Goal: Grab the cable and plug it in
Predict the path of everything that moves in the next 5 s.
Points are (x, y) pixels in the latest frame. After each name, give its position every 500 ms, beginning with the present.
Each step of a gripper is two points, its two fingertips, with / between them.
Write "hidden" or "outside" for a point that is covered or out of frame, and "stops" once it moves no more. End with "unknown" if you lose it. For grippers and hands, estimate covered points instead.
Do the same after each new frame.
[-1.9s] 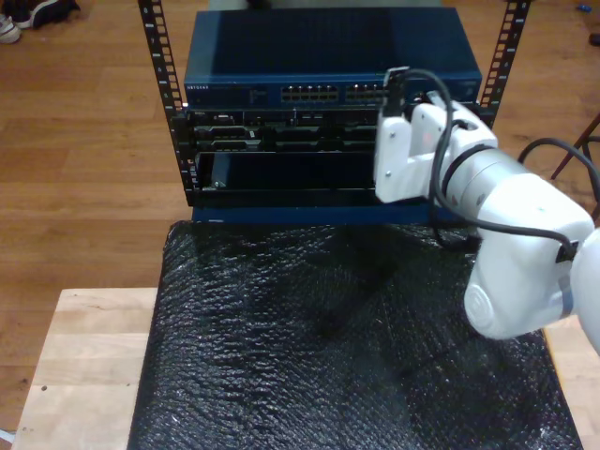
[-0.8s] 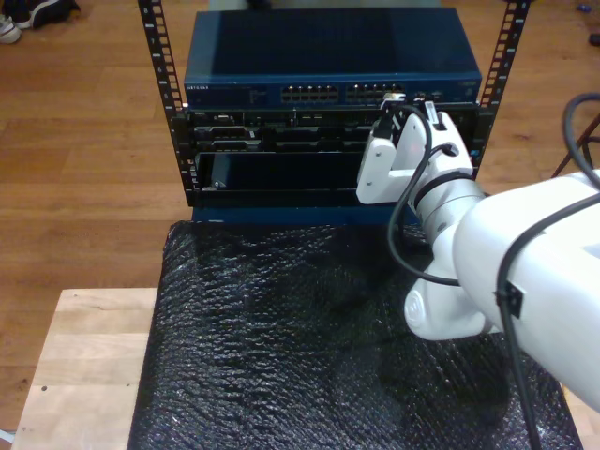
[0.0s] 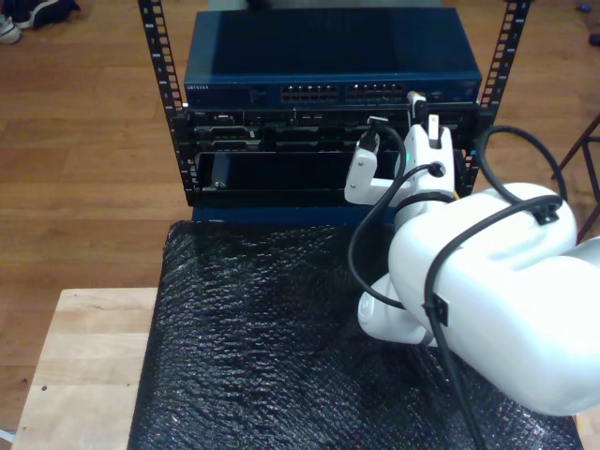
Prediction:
robot's right gripper: (420, 112)/(422, 107) (414, 107)/(416, 102) (410, 115)/(412, 110) (405, 115)/(406, 110) (403, 112)/(404, 107) (411, 102)/(412, 97) (409, 105)/(410, 100) stops

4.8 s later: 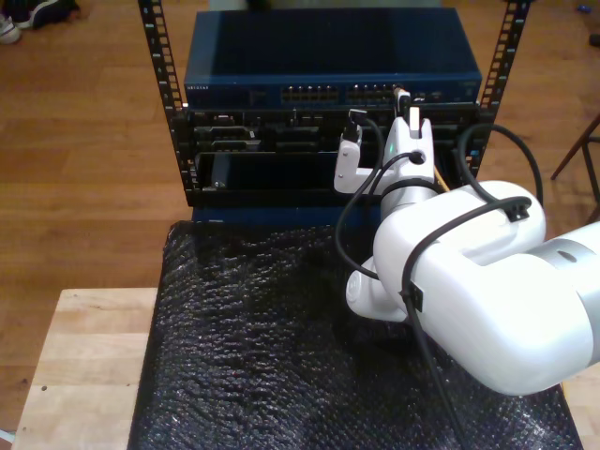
robot's right gripper: (406, 107)/(407, 102) (406, 107)/(407, 102) (405, 104)/(406, 99) (404, 104)/(405, 99) (403, 104)/(404, 99) (399, 99)/(405, 84) (421, 127)/(428, 105) (463, 132)/(474, 93) (531, 166)/(537, 105) outside outside

